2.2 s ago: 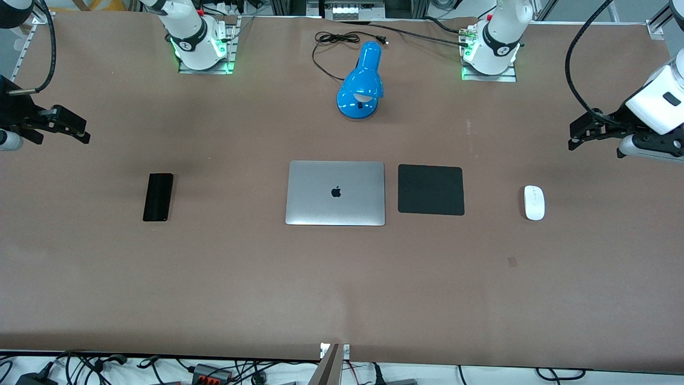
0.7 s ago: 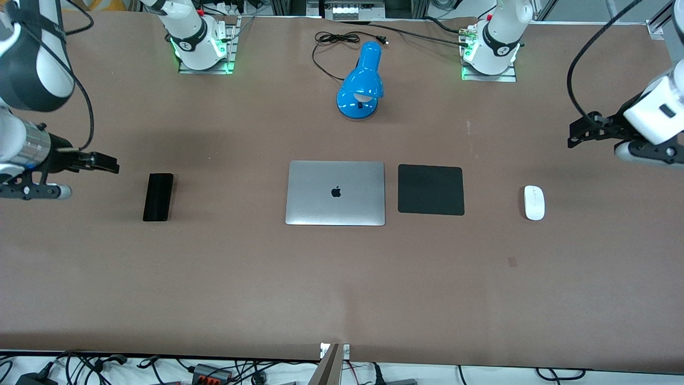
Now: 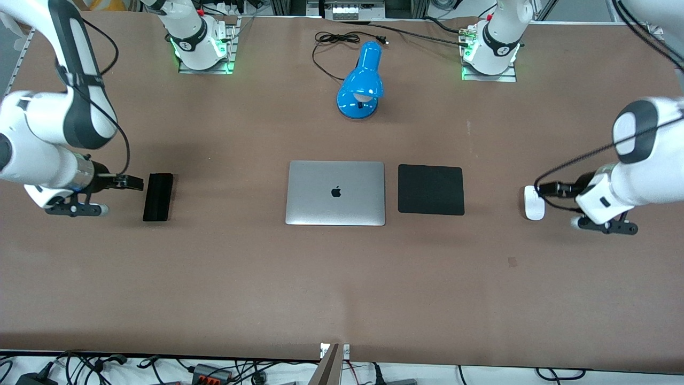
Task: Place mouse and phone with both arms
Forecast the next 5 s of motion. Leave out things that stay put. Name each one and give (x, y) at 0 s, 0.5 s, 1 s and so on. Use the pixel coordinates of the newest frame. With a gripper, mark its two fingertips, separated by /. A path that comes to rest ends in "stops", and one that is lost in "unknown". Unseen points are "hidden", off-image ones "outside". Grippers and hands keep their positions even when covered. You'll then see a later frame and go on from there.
black smartphone: (158, 197) (158, 197) (158, 197) (158, 197) (158, 197) (158, 197) (158, 197) (162, 200) (198, 203) (241, 200) (260, 198)
white computer mouse: (534, 202) (534, 202) (534, 202) (534, 202) (534, 202) (536, 203) (529, 201) (480, 190) hidden hidden hidden
robot's left gripper: (540, 194)/(573, 198) (526, 209)/(556, 212) (529, 205)/(557, 209) (525, 204)/(553, 209) (519, 203)/(544, 208) (522, 205)/(540, 208) (527, 204)/(546, 208) (452, 189)/(471, 190) (424, 189)/(442, 189) (418, 191)/(436, 190) (415, 191)/(440, 190)
robot's right gripper: (108, 185)/(140, 187) (126, 193)/(155, 194) (137, 195)/(164, 197) (140, 197)/(167, 199) (143, 198)/(169, 200) (144, 198)/(170, 200) (147, 198)/(169, 199) (146, 203)/(169, 203) (190, 205)/(214, 203) (231, 201)/(254, 202) (250, 200)/(272, 200)

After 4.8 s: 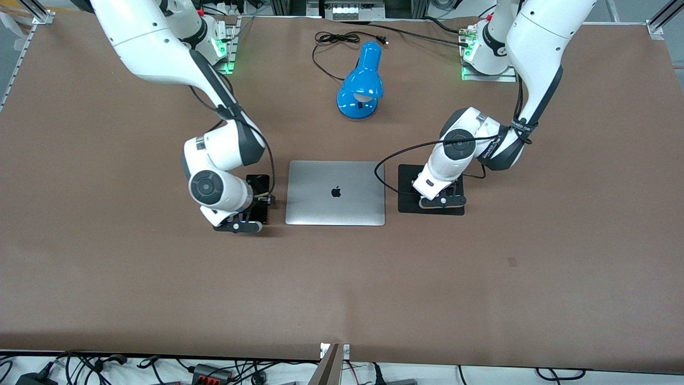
robot's left gripper: (418, 191)/(437, 190) (416, 195)/(443, 193) (457, 188)/(492, 189) (526, 179)/(569, 184) (569, 153)/(611, 156) (572, 141)/(617, 143) stops
robot's right gripper: (244, 201)/(266, 202) (252, 198)/(273, 198) (256, 196)/(277, 195) (250, 198)/(278, 199) (220, 200)/(253, 202) (136, 208)/(174, 210) (22, 189)/(66, 191) (32, 171)/(75, 173) (46, 140)/(88, 141) (52, 138)/(93, 139) (48, 134)/(89, 135)

